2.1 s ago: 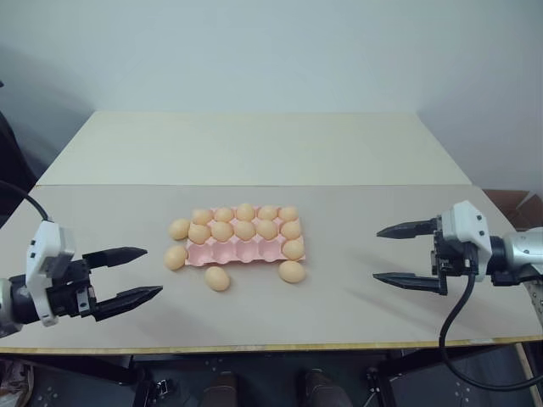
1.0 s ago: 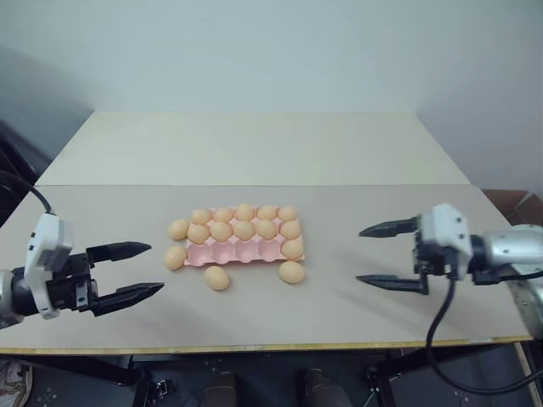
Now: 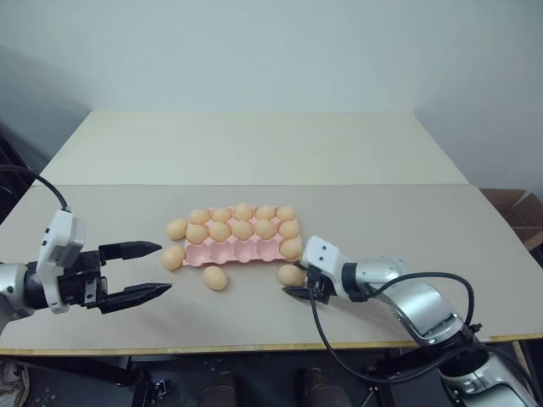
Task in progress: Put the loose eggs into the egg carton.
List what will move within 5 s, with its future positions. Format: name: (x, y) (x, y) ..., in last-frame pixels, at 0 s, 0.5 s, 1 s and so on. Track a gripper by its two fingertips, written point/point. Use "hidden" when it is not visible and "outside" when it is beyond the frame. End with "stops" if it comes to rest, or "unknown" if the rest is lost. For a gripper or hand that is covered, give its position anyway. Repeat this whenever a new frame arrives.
light brown egg: (291, 276) (284, 255) (266, 240) (261, 248) stops
light brown egg: (216, 278) (211, 278) (209, 279) (209, 279) (209, 279) (210, 279) (213, 279) (209, 283) (210, 269) (222, 239) (239, 247)
left gripper: (162, 247)/(172, 285) (163, 246)/(173, 285) (164, 245)/(173, 283) (157, 244)/(168, 281) (180, 257)/(192, 292) (200, 267)/(214, 300) (207, 269)/(224, 299) (203, 275)/(221, 298) (202, 266)/(216, 281) (212, 234)/(229, 251) (213, 226)/(230, 258)
right gripper: (293, 265)/(283, 289) (287, 245)/(276, 265) (277, 225)/(266, 249) (331, 219)/(317, 252) (350, 225)/(341, 264) (364, 231)/(360, 274) (362, 234)/(357, 277) (361, 234)/(356, 277) (361, 233)/(356, 276) stops

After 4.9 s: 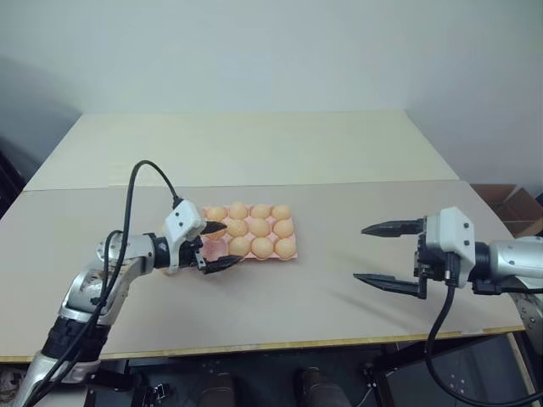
light brown egg: (169, 262) (166, 259) (166, 259) (166, 259) (168, 259) (169, 250) (167, 252) (166, 254) (165, 254) (162, 255) (182, 238)
left gripper: (227, 226)/(243, 257) (157, 229)/(176, 260) (122, 239)/(143, 272) (117, 240)/(140, 273) (125, 246)/(150, 271) (163, 241)/(183, 264) (161, 249)/(179, 265) (160, 249)/(174, 266) (165, 244)/(178, 264) (164, 244)/(176, 262) (187, 227)/(198, 246)
right gripper: (361, 231)/(353, 275) (361, 229)/(352, 271) (363, 225)/(356, 268) (363, 221)/(356, 264) (361, 217)/(355, 260) (357, 219)/(350, 263) (360, 221)/(353, 265) (359, 220)/(352, 265) (358, 219)/(351, 264) stops

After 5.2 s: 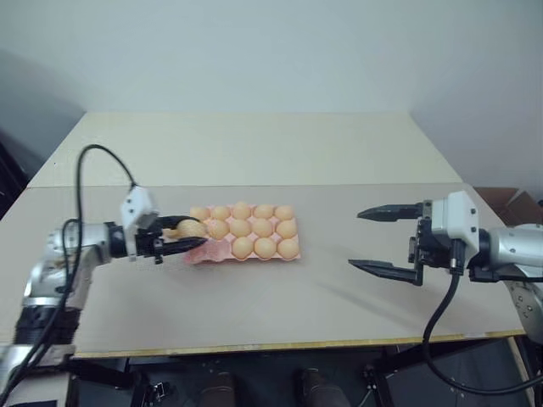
light brown egg: (191, 231) (209, 245) (214, 250) (217, 249) (217, 249) (217, 249) (217, 249) (217, 249) (215, 249) stops
light brown egg: (172, 227) hidden (167, 228) (171, 227) (170, 227) (171, 226) (171, 226) (168, 224) (186, 234) (190, 246) (189, 246)
left gripper: (198, 220)/(208, 239) (196, 221)/(206, 247) (141, 226)/(158, 256) (107, 240)/(129, 269) (124, 224)/(148, 249) (144, 209)/(167, 227) (160, 214)/(180, 233) (160, 221)/(177, 230) (181, 233)/(195, 243) (185, 243)/(199, 256) (182, 240)/(196, 262)
right gripper: (356, 215)/(348, 260) (356, 221)/(347, 266) (358, 220)/(349, 264) (361, 218)/(353, 261) (359, 211)/(351, 255) (357, 203)/(348, 247) (359, 203)/(349, 248) (360, 203)/(348, 248) (358, 203)/(348, 248) (357, 206)/(351, 252) (359, 206)/(353, 251)

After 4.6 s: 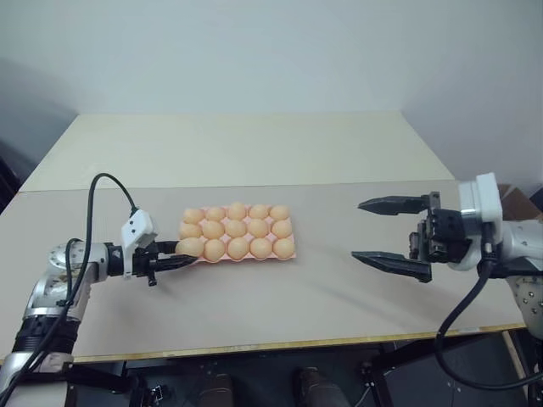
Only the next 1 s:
left gripper: (185, 245)/(199, 258) (181, 238)/(196, 263) (144, 237)/(159, 265)

